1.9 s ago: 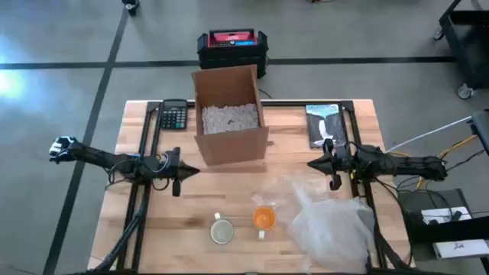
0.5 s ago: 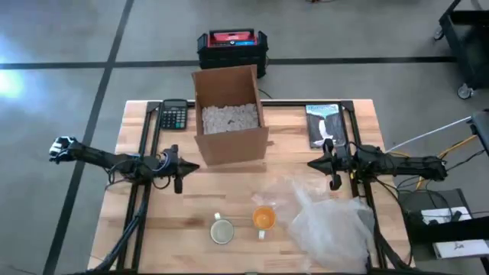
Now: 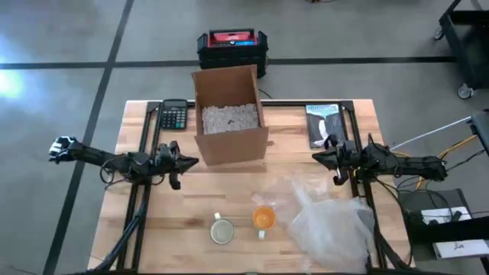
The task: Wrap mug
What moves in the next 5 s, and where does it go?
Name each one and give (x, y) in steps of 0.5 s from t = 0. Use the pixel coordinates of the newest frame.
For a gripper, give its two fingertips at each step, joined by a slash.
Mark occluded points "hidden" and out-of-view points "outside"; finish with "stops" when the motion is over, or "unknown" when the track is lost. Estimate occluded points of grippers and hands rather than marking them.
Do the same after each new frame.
clear bubble wrap sheet: (329, 226) (329, 226) (329, 226) (329, 226) (332, 228) (331, 227) (329, 225) (318, 215) (292, 185) (280, 177) (276, 176)
clear bubble wrap sheet: (303, 215) (303, 215) (303, 215) (303, 216) (304, 216) (304, 216) (304, 216) (301, 212) (297, 207) stops
left gripper: (199, 159)/(199, 160) (202, 170)/(202, 171) (221, 197)/(221, 198) (233, 202)/(233, 204) (236, 204)/(236, 205) (236, 204)/(236, 205) (236, 203)/(236, 204) (238, 199)/(238, 200) (238, 184)/(238, 185) (241, 171)/(242, 180) (248, 160)/(251, 175)
right gripper: (312, 155)/(312, 157) (307, 160)/(307, 162) (306, 183)/(307, 185) (313, 195)/(316, 200) (307, 196)/(313, 209) (315, 193)/(319, 204) (314, 194)/(316, 197) (311, 181)/(313, 184) (298, 147)/(303, 152) (289, 148)/(297, 153) (284, 155)/(293, 159)

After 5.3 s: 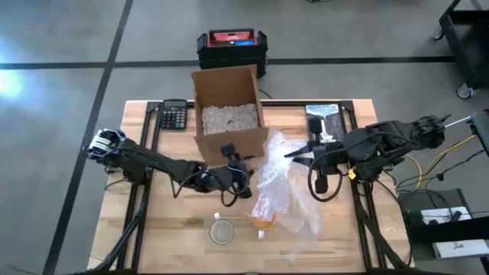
clear bubble wrap sheet: (278, 176) (269, 177) (260, 177) (249, 175) (247, 175) (247, 175) (247, 176) (247, 182) (244, 190) (242, 198) (241, 199)
clear bubble wrap sheet: (296, 206) (296, 206) (296, 206) (296, 210) (314, 209) (327, 208) stops
left gripper: (255, 156)/(258, 170) (232, 156)/(235, 164) (209, 156)/(211, 158) (196, 168)/(198, 170) (196, 170)/(198, 173) (197, 171)/(198, 173) (197, 171)/(199, 173) (191, 174)/(193, 176) (179, 180)/(181, 182) (172, 187)/(173, 190) (177, 191)/(178, 193)
right gripper: (283, 156)/(292, 160) (293, 155)/(298, 165) (303, 154)/(304, 170) (295, 182)/(298, 197) (306, 196)/(306, 200) (307, 186)/(304, 196) (285, 188)/(282, 196) (298, 185)/(297, 188) (312, 180)/(312, 183) (313, 180)/(313, 183) (302, 188)/(303, 194)

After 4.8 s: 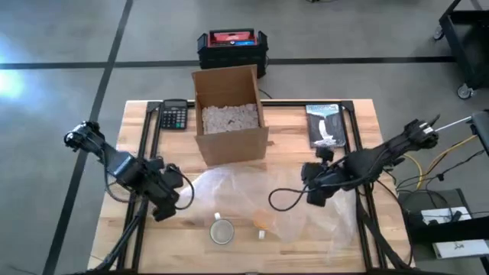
clear bubble wrap sheet: (242, 199) (240, 199) (237, 200) (237, 201) (239, 206) (241, 211) (245, 216) (241, 216) (241, 209) stops
orange mug: (264, 219) (264, 219) (264, 220) (265, 223) (265, 236) (267, 245) (270, 251) (274, 247) (267, 231) (261, 229) (263, 236)
grey-green mug: (222, 230) (222, 230) (222, 230) (222, 230) (222, 230) (221, 231) (221, 233) (207, 267) stops
left gripper: (179, 190)/(180, 192) (175, 191)/(176, 194) (177, 193)/(179, 195) (181, 194)/(182, 197) (184, 195)/(185, 197) (185, 197)/(187, 200) (186, 200)/(187, 202) (186, 201)/(188, 203) (189, 201)/(190, 203) (199, 199)/(200, 201) (204, 196)/(204, 198)
right gripper: (307, 184)/(307, 187) (292, 199)/(294, 209) (269, 229)/(276, 241) (265, 227)/(270, 237) (266, 240)/(270, 247) (268, 249)/(271, 254) (270, 255)/(274, 260) (275, 248)/(278, 253) (267, 233)/(270, 238) (261, 231)/(264, 235) (262, 237)/(265, 241)

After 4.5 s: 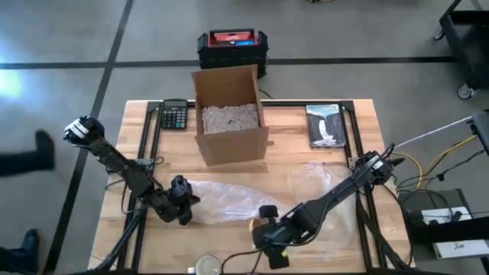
clear bubble wrap sheet: (242, 205) (240, 208) (238, 210) (238, 210) (239, 209) (242, 203) (248, 204) (255, 211) (248, 222) stops
orange mug: (261, 229) (263, 236) (264, 243) (264, 241) (264, 243) (271, 231) (284, 242) (304, 258) (269, 206) (274, 170) hidden
left gripper: (199, 199)/(200, 201) (204, 196)/(204, 198) (208, 192)/(209, 195) (216, 196)/(216, 198) (216, 192)/(216, 194) (216, 192)/(216, 194) (216, 192)/(216, 194) (214, 194)/(215, 198) (202, 201)/(206, 211) (186, 188)/(188, 203) (188, 190)/(190, 204)
right gripper: (261, 231)/(264, 235) (262, 237)/(265, 241) (263, 243)/(266, 247) (262, 241)/(265, 246) (267, 239)/(270, 244) (277, 227)/(280, 232) (289, 238)/(291, 243) (308, 254)/(310, 259) (274, 208)/(277, 212) (272, 173)/(276, 176) (275, 170)/(279, 176)

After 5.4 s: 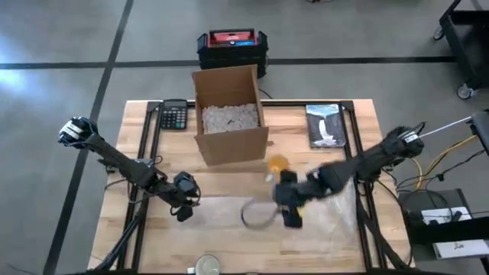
clear bubble wrap sheet: (248, 223) (248, 214) (248, 204) (245, 206) (242, 211) (239, 215) (248, 205) (248, 205) (247, 209) (246, 212) (240, 213)
left gripper: (199, 193)/(200, 205) (197, 191)/(199, 199) (196, 189)/(197, 193) (195, 191)/(196, 196) (193, 194)/(195, 202) (192, 196)/(194, 207) (196, 188)/(197, 191) (197, 189)/(199, 192) (190, 197)/(192, 204) (183, 205)/(186, 215) (173, 223)/(177, 233)
right gripper: (280, 194)/(283, 207) (278, 198)/(280, 207) (275, 202)/(277, 206) (274, 206)/(275, 210) (273, 211)/(274, 214) (271, 215)/(273, 218) (270, 211)/(273, 220) (254, 218)/(255, 222) (257, 213)/(258, 216) (260, 208)/(261, 211) (259, 204)/(260, 207)

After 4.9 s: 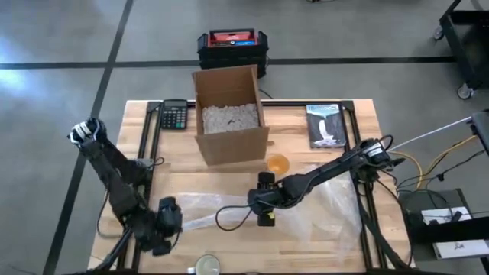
clear bubble wrap sheet: (241, 212) (236, 213) (238, 206) (238, 207) (239, 204) (241, 199) (241, 199) (241, 199) (243, 197) (241, 200) (240, 203)
left gripper: (172, 222)/(176, 233) (177, 228)/(180, 232) (180, 187)/(182, 190) (180, 201)/(186, 208) (184, 191)/(189, 196) (189, 174)/(192, 176) (189, 174)/(195, 180) (194, 177)/(201, 186) (206, 173)/(210, 184) (204, 185)/(207, 192) (201, 196)/(205, 201)

